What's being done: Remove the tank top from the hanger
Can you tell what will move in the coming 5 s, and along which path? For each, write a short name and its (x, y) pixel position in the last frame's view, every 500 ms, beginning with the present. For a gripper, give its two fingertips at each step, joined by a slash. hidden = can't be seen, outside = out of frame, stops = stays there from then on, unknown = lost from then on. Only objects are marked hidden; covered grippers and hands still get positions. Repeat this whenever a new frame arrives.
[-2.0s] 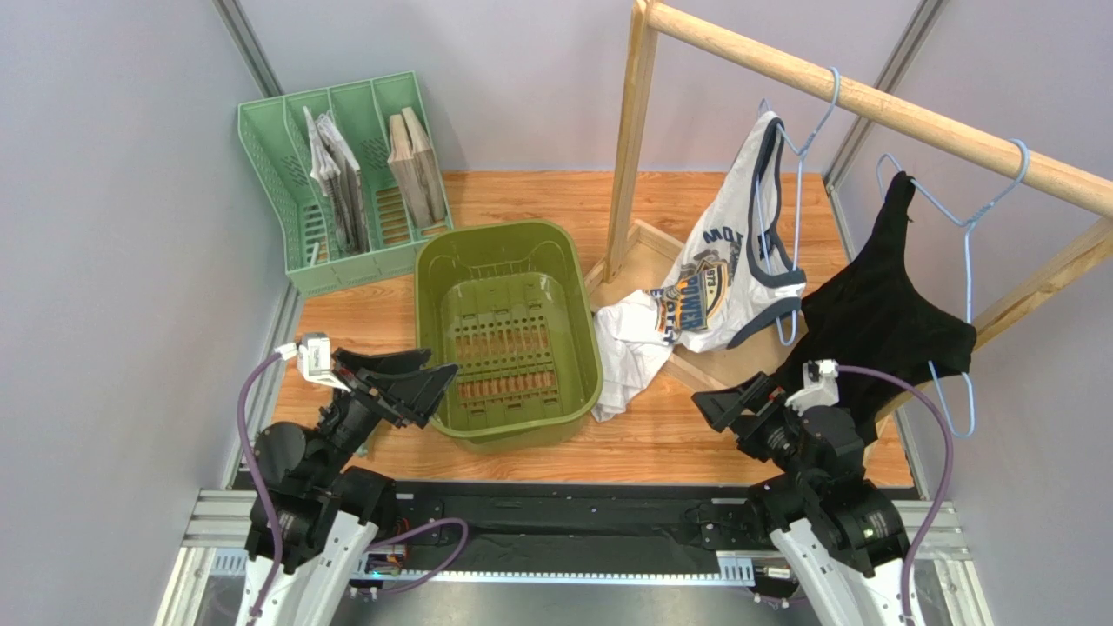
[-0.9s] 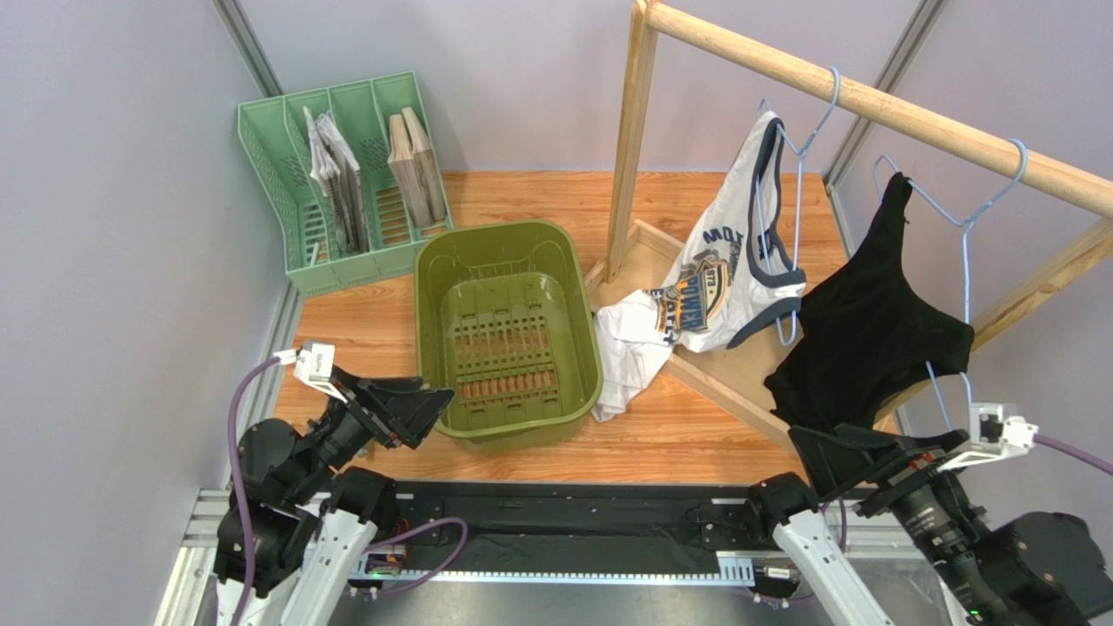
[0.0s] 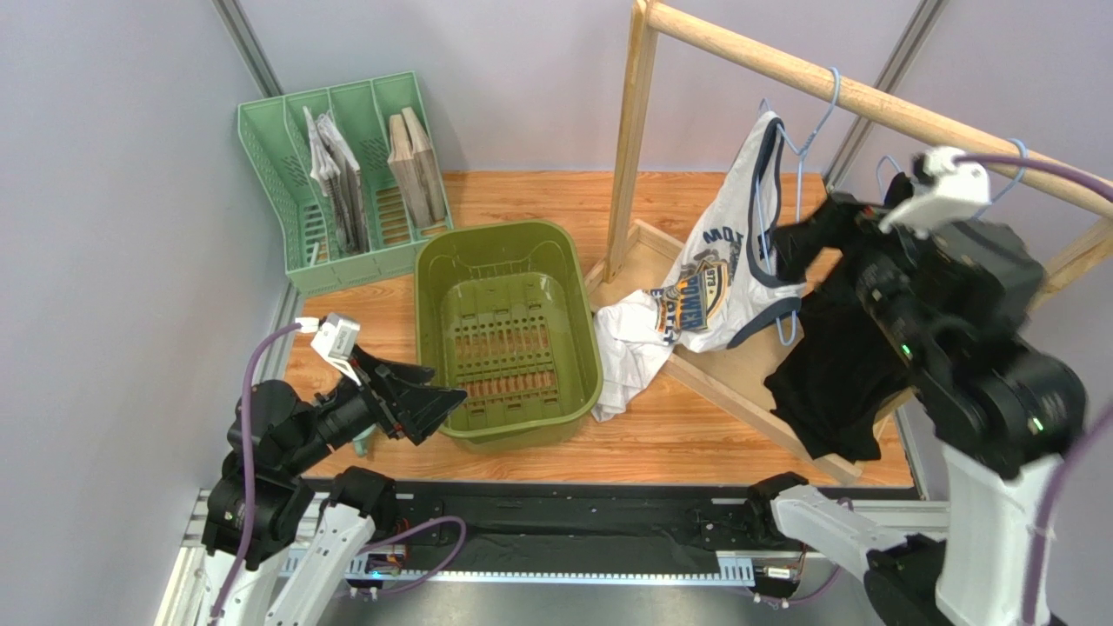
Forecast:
white printed tank top: (710, 287) (708, 287) (712, 274) (720, 298) (698, 363) (694, 381) (693, 381) (695, 385) (698, 402) (688, 416) (673, 419)
light blue wire hanger: (790, 200) (790, 200) (814, 176) (828, 221) (782, 323) (776, 357) (781, 372) (808, 372) (796, 348) (753, 318) (725, 286)
left gripper: (435, 370)/(468, 395) (440, 379)/(471, 403) (470, 356)/(493, 372) (558, 342)/(578, 359) (665, 291)/(680, 322) (695, 278)/(699, 302) (676, 262)/(678, 276) (665, 257)/(667, 268) (649, 297)/(651, 308) (647, 334)/(650, 344) (644, 296)/(664, 315)
right gripper: (772, 233)/(824, 198) (774, 278)/(797, 243) (791, 254)/(804, 248) (811, 299)/(819, 298) (782, 403)/(791, 400) (779, 444)/(788, 439) (781, 478)/(791, 474) (805, 496)/(815, 494) (796, 449)/(806, 446) (757, 396)/(766, 393) (728, 354)/(736, 351)

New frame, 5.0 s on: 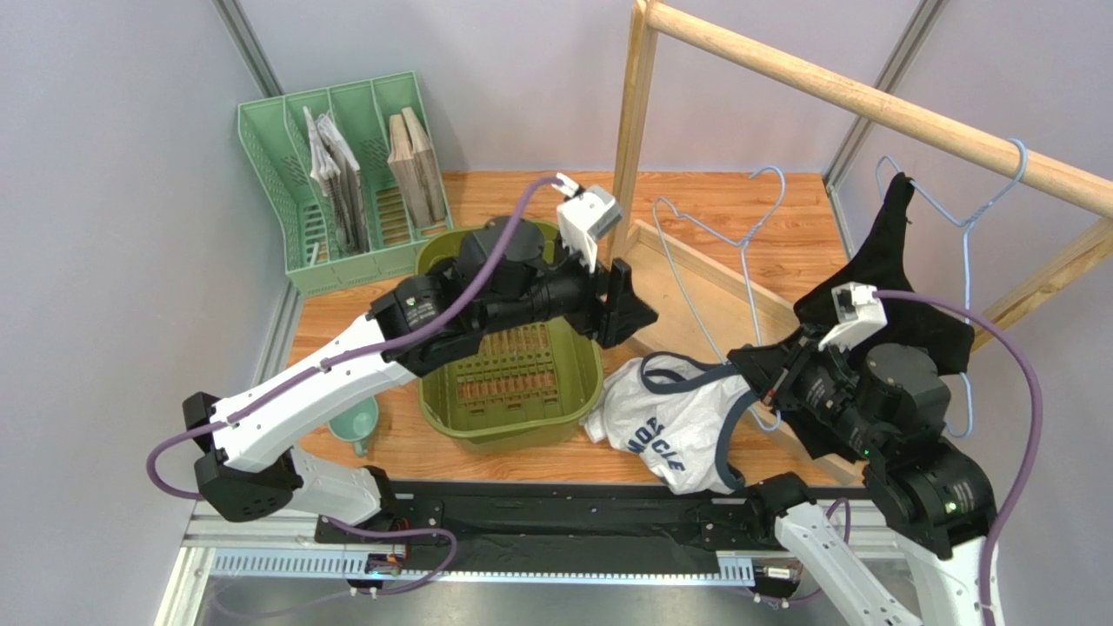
light blue wire hanger: (725, 287) (719, 283) (715, 283) (705, 236) (689, 245) (703, 281) (710, 296) (745, 267) (777, 213) (777, 174) (790, 170)
left gripper: (637, 299)/(657, 317) (710, 272)/(725, 304) (739, 259)/(753, 280) (741, 235)/(748, 245) (714, 244)/(721, 251) (729, 271)/(734, 278) (743, 288)/(748, 295) (685, 301)/(701, 323) (618, 359)/(637, 383) (599, 414)/(616, 444) (629, 424)/(633, 455)
right gripper: (729, 355)/(737, 351) (717, 349)/(726, 346) (711, 349)/(720, 346) (698, 343)/(722, 366) (695, 385)/(724, 413) (691, 407)/(714, 427) (694, 407)/(706, 417) (714, 382)/(722, 389) (731, 324)/(738, 331) (730, 277)/(737, 285) (706, 282)/(747, 256)

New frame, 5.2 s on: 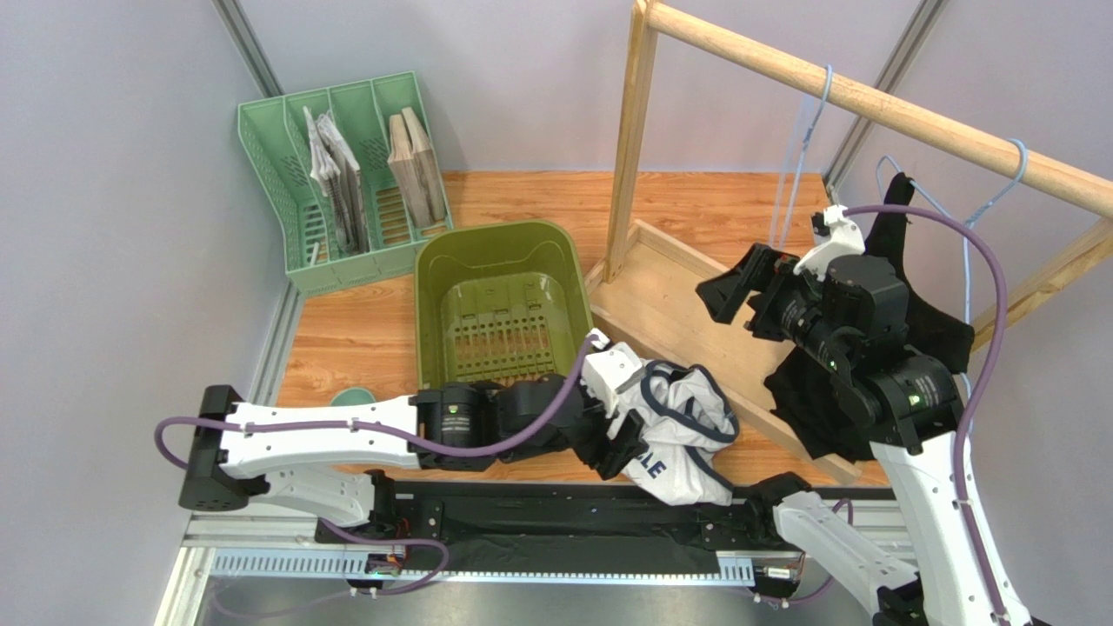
white printed tank top: (663, 428) (663, 428) (663, 423) (664, 423) (680, 453) (687, 394) (620, 322) (528, 278) (485, 341) stops
light blue wire hanger: (798, 170) (826, 208) (826, 209) (806, 191) (814, 187) (796, 179) (811, 195) (806, 201) (821, 209) (801, 190) (814, 191)
left gripper: (640, 424)/(638, 454) (729, 426)/(729, 457) (702, 410)/(694, 438) (682, 418)/(667, 438) (680, 447)/(672, 460) (674, 390)/(670, 398) (607, 312)/(610, 322) (522, 267)/(524, 275) (484, 312)/(482, 329) (491, 292)/(494, 337) (547, 357)/(563, 399)
right gripper: (697, 287)/(753, 247) (785, 347)/(817, 395) (791, 370)/(814, 427) (788, 376)/(810, 435) (789, 380)/(810, 437) (805, 384)/(821, 445) (807, 384)/(823, 445) (806, 386)/(822, 445) (796, 386)/(814, 447) (785, 382)/(809, 443) (794, 370)/(814, 431)

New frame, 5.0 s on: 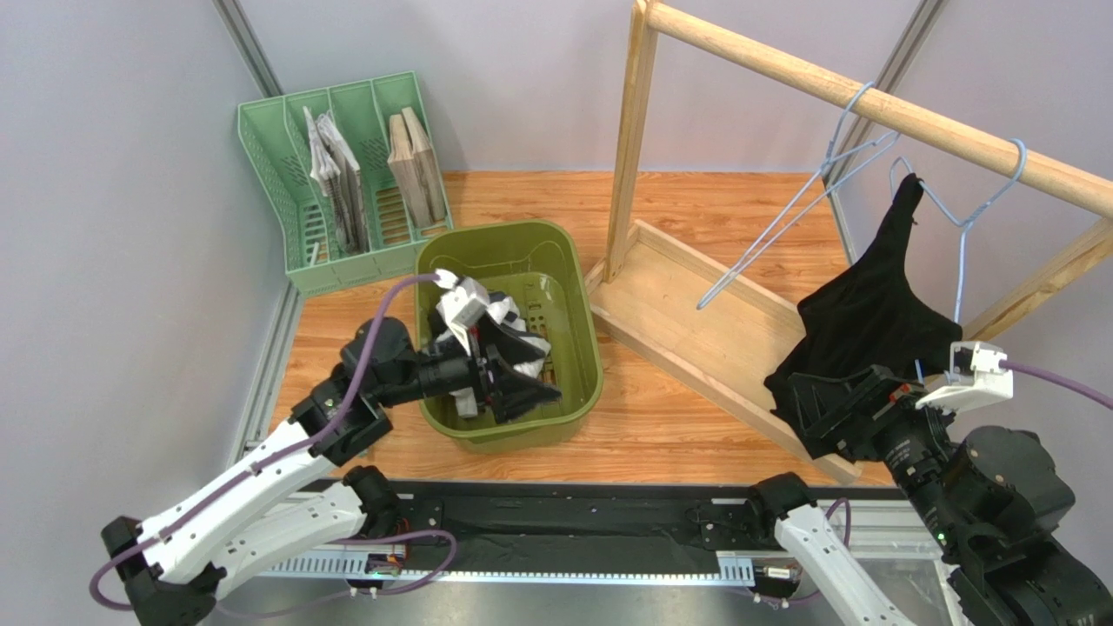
black tank top: (864, 337) (866, 337) (866, 337) (865, 337) (863, 336) (857, 327) (846, 321) (801, 364) (777, 381) (775, 387) (760, 400)
light blue wire hanger: (814, 191) (813, 194) (806, 193) (805, 193) (805, 193) (810, 194) (805, 194) (798, 199) (787, 197) (814, 197) (793, 180)
light blue wire hanger: (948, 278) (949, 278) (950, 278) (949, 276) (948, 273) (955, 262) (946, 261) (860, 339) (805, 365) (798, 369) (731, 395)
left gripper: (544, 353)/(562, 395) (613, 459)/(612, 512) (624, 491)/(617, 550) (618, 493)/(611, 553) (614, 499)/(605, 558) (616, 499)/(610, 555) (613, 488)/(613, 542) (600, 457)/(615, 506) (580, 443)/(606, 470) (584, 434)/(610, 459) (623, 405)/(639, 435)
right gripper: (791, 374)/(810, 436) (864, 264)/(906, 263) (896, 212)/(946, 222) (901, 278)/(939, 258) (888, 283)/(922, 298) (903, 307)/(916, 311) (890, 319)/(899, 324) (820, 389)/(828, 394) (763, 415)/(771, 421) (762, 427)/(769, 433) (713, 446)/(721, 451)

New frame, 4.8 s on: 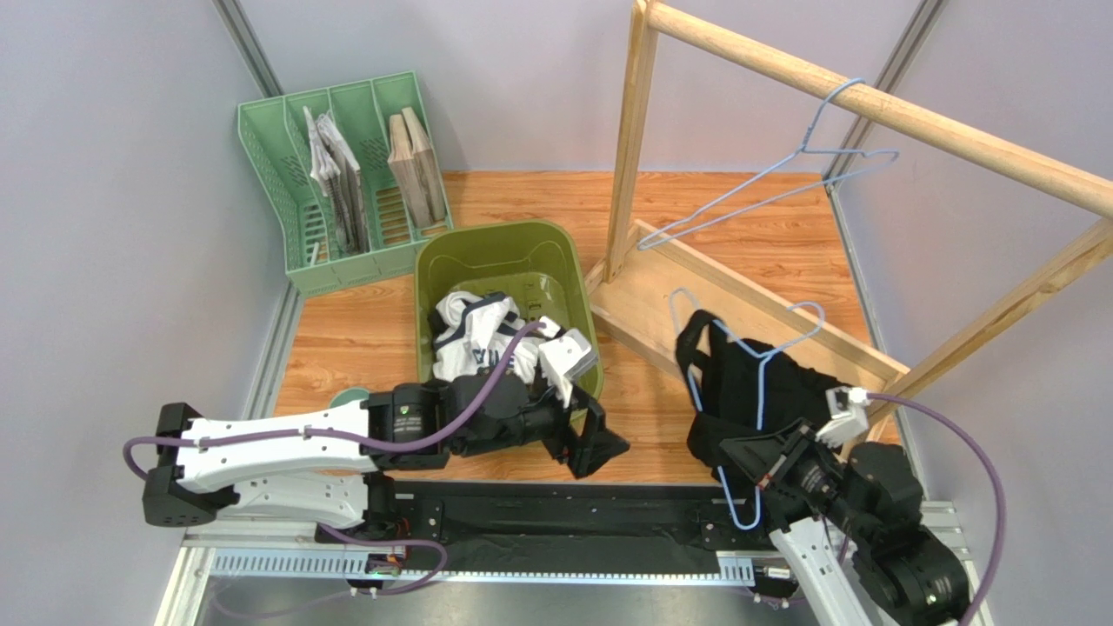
black tank top: (762, 398) (755, 403) (751, 405) (750, 410) (748, 409) (748, 409) (748, 410) (746, 413) (743, 414) (743, 414) (736, 422)
light blue wire hanger: (786, 177) (810, 186) (798, 198) (805, 205) stops
light blue wire hanger: (741, 393) (708, 400) (708, 403) (715, 412) (726, 419) (711, 394) (711, 374) (712, 360) (710, 356) (706, 348) (671, 291)
left gripper: (603, 416)/(630, 447) (667, 379)/(661, 407) (661, 354)/(656, 371) (646, 331)/(640, 343) (619, 317)/(613, 327) (615, 328)/(610, 339) (649, 342)/(658, 360) (695, 347)/(715, 372) (734, 329)/(746, 361) (734, 335)/(739, 346) (705, 310)/(707, 319)
right gripper: (720, 443)/(729, 449) (696, 452)/(705, 457) (697, 459)/(706, 464) (706, 473)/(715, 478) (717, 479)/(726, 484) (708, 453)/(717, 459) (703, 430)/(712, 436) (700, 415)/(708, 420) (697, 414)/(706, 419) (696, 414)/(704, 421) (704, 405)/(730, 441)

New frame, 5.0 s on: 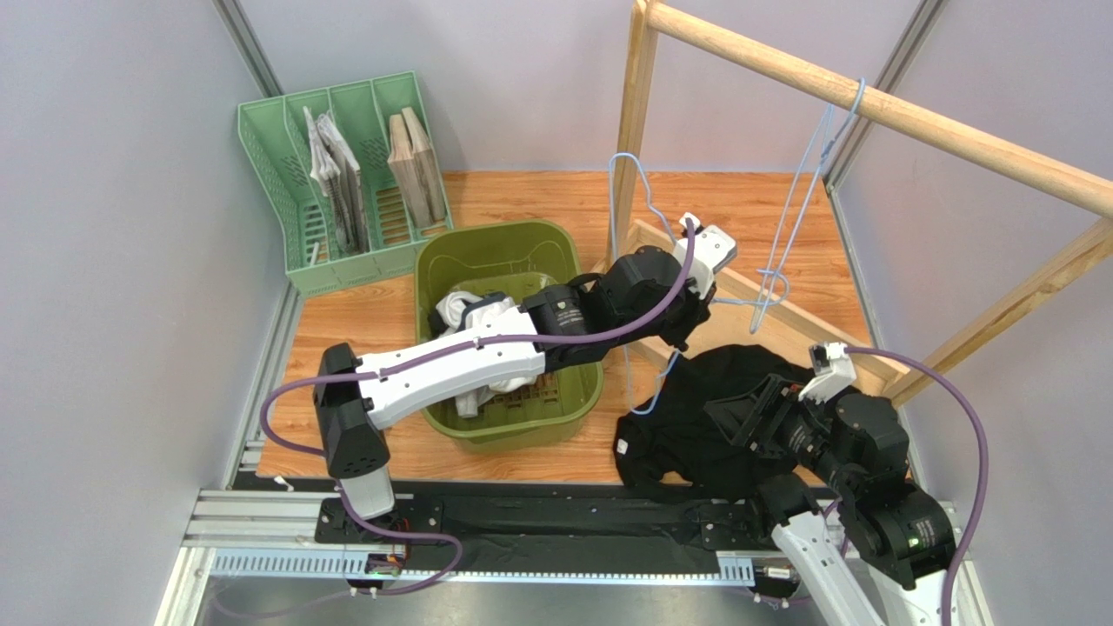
light blue wire hanger: (670, 289) (621, 292) (651, 330) (660, 339) (694, 280) (740, 179) (732, 157) (746, 167) (741, 158) (752, 158) (752, 156)
left gripper: (704, 309)/(706, 318) (670, 301)/(674, 310) (701, 318)/(705, 325) (709, 323)/(712, 330) (667, 325)/(679, 346) (569, 326)/(582, 351) (556, 341)/(572, 366) (588, 364)/(608, 389) (629, 400)/(652, 429) (688, 429)/(687, 464) (739, 437)/(728, 470)
right gripper: (704, 405)/(730, 442) (690, 434)/(730, 476) (692, 444)/(730, 480) (697, 448)/(712, 461) (715, 402)/(724, 409) (734, 298)/(743, 304) (716, 268)/(725, 274) (713, 271)/(733, 287) (714, 285)/(753, 328) (776, 374)/(818, 377) (802, 425)/(843, 410)

